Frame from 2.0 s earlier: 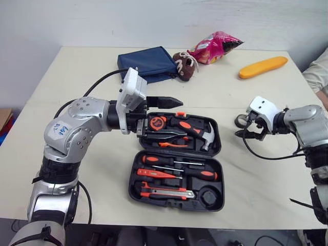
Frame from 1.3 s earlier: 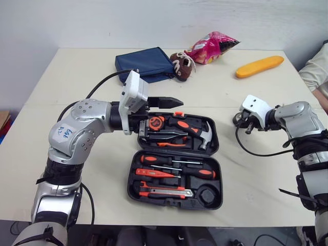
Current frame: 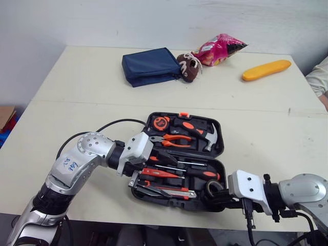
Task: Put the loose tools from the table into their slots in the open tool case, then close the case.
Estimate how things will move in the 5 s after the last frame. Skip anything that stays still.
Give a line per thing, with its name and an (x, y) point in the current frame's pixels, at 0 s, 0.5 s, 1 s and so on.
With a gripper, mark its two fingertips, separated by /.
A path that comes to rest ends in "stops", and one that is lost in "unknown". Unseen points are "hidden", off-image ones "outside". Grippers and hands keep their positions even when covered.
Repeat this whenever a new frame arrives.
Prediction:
black tape roll: (214, 190) (214, 196) (213, 197) (213, 196) (214, 198) (214, 199) (214, 198) (215, 195) (216, 191) stops
black tool case with orange latch: (179, 162) (180, 162) (180, 162) (180, 162) (180, 162) (181, 162) (182, 162) (183, 160) (183, 158) stops
left gripper: (178, 162)/(172, 196) (179, 163)/(172, 197) (180, 162)/(175, 195) (181, 162)/(175, 196) (180, 163)/(174, 197) (181, 162)/(175, 196) (180, 160)/(174, 191) (169, 156)/(164, 177) (158, 151)/(155, 162) (146, 145)/(145, 149) (132, 134)/(139, 141)
right gripper: (212, 194)/(208, 200) (215, 200)/(211, 208) (212, 194)/(213, 212) (206, 201)/(206, 206) (208, 197)/(209, 202) (204, 197)/(205, 201) (201, 194)/(202, 197) (207, 178)/(208, 181) (212, 162)/(213, 164) (219, 147)/(218, 150) (232, 139)/(223, 150)

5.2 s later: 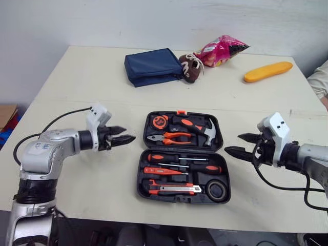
black tape roll: (216, 191) (216, 189) (215, 188) (211, 173) (209, 159) (204, 160) hidden hidden hidden hidden hidden
black tool case with orange latch: (183, 157) (183, 156) (182, 154) (182, 138) (184, 128) (179, 143) (184, 149) (188, 149) (192, 149) (197, 150) (198, 150)
left gripper: (127, 129)/(136, 137) (137, 129)/(145, 135) (147, 130)/(154, 132) (143, 115)/(147, 118) (141, 110)/(143, 114) (121, 121)/(129, 131) (97, 130)/(106, 140) (120, 133)/(126, 140) (144, 137)/(145, 141) (158, 144)/(158, 146) (183, 140)/(184, 142)
right gripper: (237, 136)/(224, 149) (228, 135)/(220, 145) (218, 134)/(216, 140) (220, 122)/(218, 130) (224, 117)/(220, 121) (236, 130)/(220, 148) (226, 177)/(221, 204) (222, 172)/(219, 189) (218, 168)/(217, 175) (224, 159)/(224, 161) (220, 153)/(219, 156)

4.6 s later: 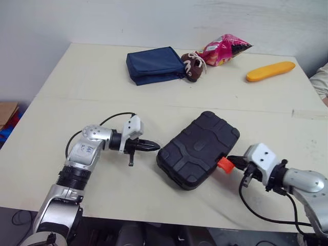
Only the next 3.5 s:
black tool case with orange latch: (198, 150) (198, 150) (198, 150) (198, 150) (197, 150) (196, 150) (194, 148) (190, 148)
left gripper: (159, 146)/(160, 148) (189, 139)/(190, 141) (196, 146)/(197, 149) (196, 146)/(197, 149) (198, 146)/(199, 148) (203, 145)/(204, 147) stops
right gripper: (227, 157)/(227, 159) (218, 152)/(217, 155) (220, 162)/(220, 164) (227, 170)/(227, 172) (221, 170)/(220, 172) (216, 168)/(216, 170) (217, 162)/(217, 164) (217, 155)/(216, 157)

